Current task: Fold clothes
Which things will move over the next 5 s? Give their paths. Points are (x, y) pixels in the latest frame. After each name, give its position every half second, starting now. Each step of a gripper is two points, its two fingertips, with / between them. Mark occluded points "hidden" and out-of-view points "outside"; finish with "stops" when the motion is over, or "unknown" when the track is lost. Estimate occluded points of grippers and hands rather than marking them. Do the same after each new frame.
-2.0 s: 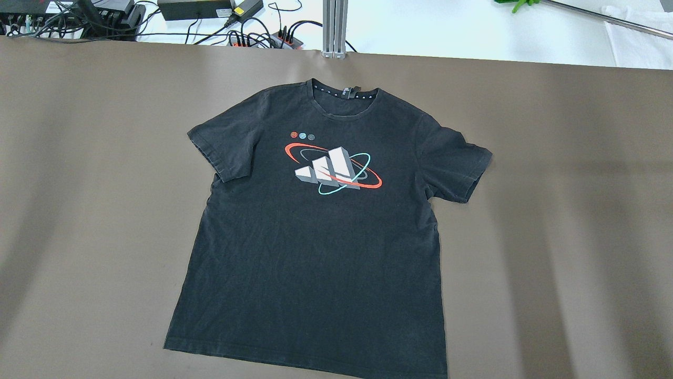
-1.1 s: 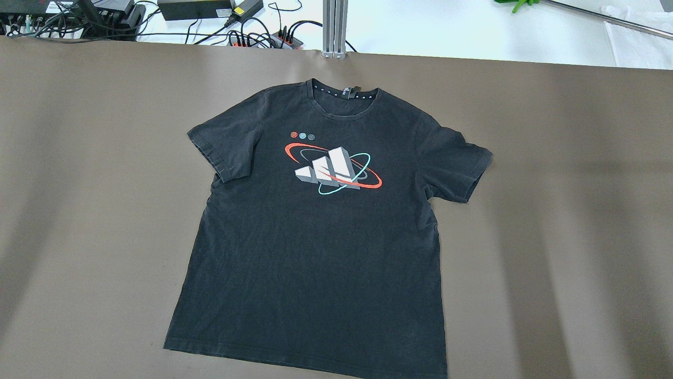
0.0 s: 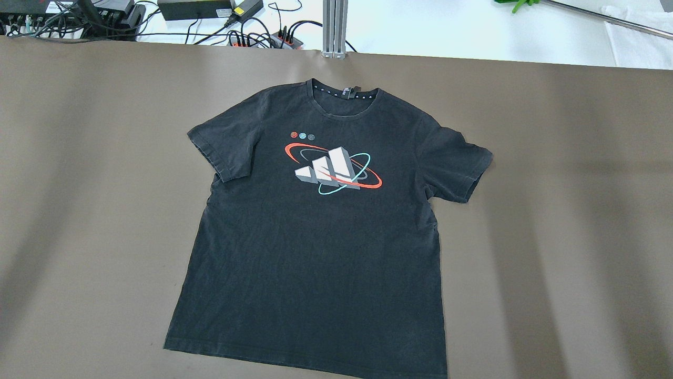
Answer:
robot's left gripper: outside outside/(37, 63) (108, 72)/(144, 74) (156, 65)/(190, 64) (171, 65)/(204, 64) stops
robot's right gripper: outside (661, 140)/outside (607, 132)/(647, 126) (541, 133)/(574, 134) (503, 142)/(534, 145) (480, 147)/(511, 149) (469, 150)/(500, 151) (475, 156)/(503, 158) (481, 155)/(490, 156) (474, 151)/(475, 151) (452, 134)/(453, 134)

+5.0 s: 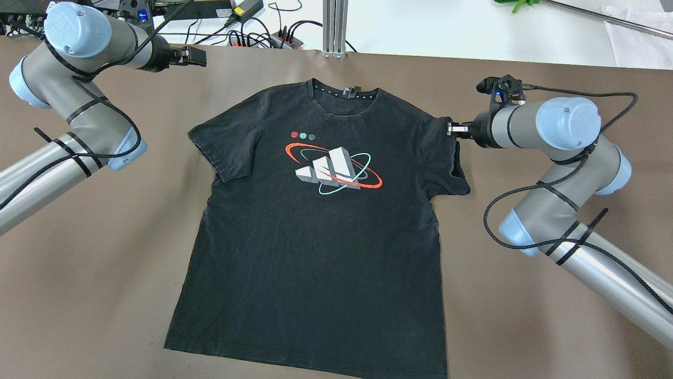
robot's left gripper: (170, 64)/(204, 62) (169, 65)/(203, 64) (169, 66)/(203, 65) (169, 66)/(203, 65) (169, 68)/(203, 67) (177, 75)/(210, 74) stops
robot's right gripper: (451, 133)/(452, 133) (409, 106)/(410, 106) (384, 125)/(390, 125) (369, 127)/(401, 128) (381, 133)/(414, 135) (391, 140)/(424, 140) (385, 152)/(417, 144) (375, 169)/(406, 159) (377, 176)/(400, 168) (385, 173)/(392, 171) (376, 171)/(391, 166)

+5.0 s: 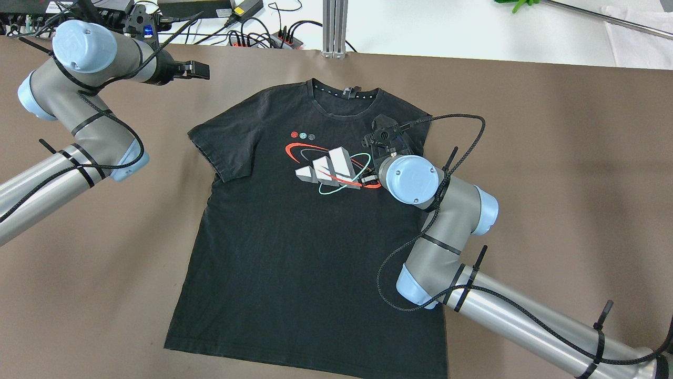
robot's left gripper: (175, 76)/(208, 75) (176, 76)/(208, 75) (176, 76)/(209, 75) (175, 76)/(208, 75) (174, 74)/(207, 73) (174, 74)/(207, 72) (173, 74)/(207, 73) (173, 74)/(206, 73) (169, 81)/(202, 80) (177, 107)/(208, 109) (178, 121)/(209, 126)
robot's right gripper: (375, 171)/(392, 166) (376, 170)/(394, 164) (381, 170)/(394, 165) (387, 167)/(387, 167) (377, 163)/(377, 163) (383, 166)/(383, 166) (383, 169)/(385, 168) (376, 175)/(401, 165) (384, 160)/(418, 150) (410, 145)/(444, 138) (418, 141)/(452, 135)

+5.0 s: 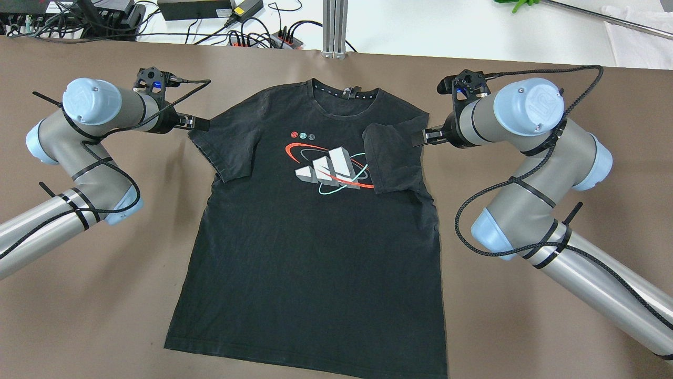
robot's left gripper: (178, 121)/(209, 127) (180, 129)/(210, 135) (182, 131)/(208, 136) (196, 132)/(201, 133) (212, 120)/(213, 120) (253, 102)/(254, 102) (289, 96)/(290, 96) (288, 100)/(305, 100) (279, 92)/(316, 92) (234, 120)/(270, 114) (195, 184)/(227, 173)
robot's right gripper: (418, 141)/(453, 135) (420, 142)/(454, 136) (423, 144)/(458, 138) (424, 145)/(459, 139) (428, 148)/(463, 142) (430, 149)/(464, 143) (433, 152)/(467, 145) (435, 152)/(469, 146) (433, 153)/(467, 149) (442, 176)/(476, 180) (445, 226)/(477, 238)

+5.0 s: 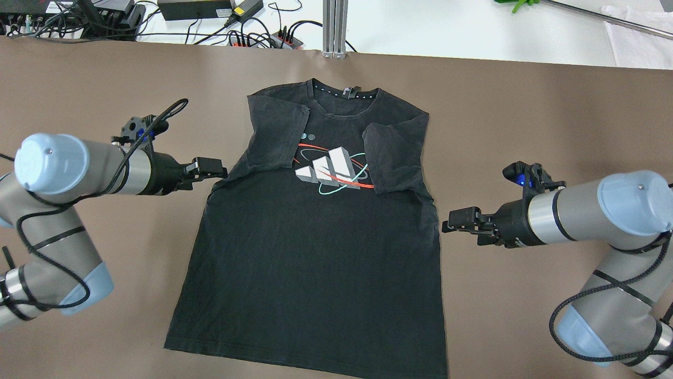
robot's left gripper: (194, 186)/(226, 175) (165, 237)/(197, 226) (158, 241)/(191, 230) (154, 242)/(188, 231) (153, 243)/(186, 231) (152, 243)/(185, 232) (153, 244)/(186, 232) (154, 245)/(187, 234) (160, 251)/(193, 240) (166, 282)/(200, 274) (166, 321)/(201, 315)
robot's right gripper: (444, 228)/(477, 240) (441, 289)/(471, 299) (432, 342)/(464, 349) (430, 363)/(463, 369) (425, 370)/(458, 375) (424, 373)/(456, 378) (420, 371)/(449, 375) (428, 371)/(429, 371) (427, 368)/(428, 368) (426, 356)/(427, 356) (426, 346)/(427, 346)

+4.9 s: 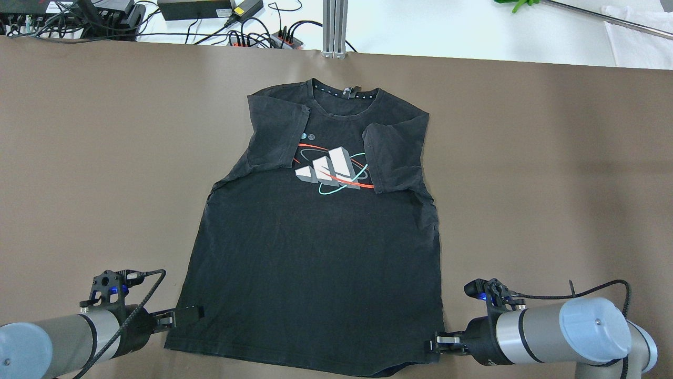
black printed t-shirt: (321, 234) (320, 233) (320, 233) (320, 233) (322, 235) (324, 240) (326, 243) (328, 246) (330, 249) (332, 229) (332, 217)
robot's left gripper: (168, 317)/(203, 311) (159, 328)/(194, 323) (159, 329)/(193, 324) (175, 331)/(188, 330) (186, 334)/(187, 333) (185, 324)/(186, 324) (173, 362)/(174, 362) (154, 375)/(155, 375) (166, 292)/(167, 292) (196, 216)/(197, 215) (198, 174)/(200, 173)
robot's right gripper: (426, 348)/(427, 348) (426, 342)/(427, 342) (424, 342)/(425, 342) (424, 342)/(425, 342) (424, 339)/(425, 339) (447, 318)/(448, 318) (508, 338)/(508, 338) (518, 350)/(519, 350) (487, 274)/(487, 274) (481, 209)/(481, 209) (471, 168)/(472, 169)

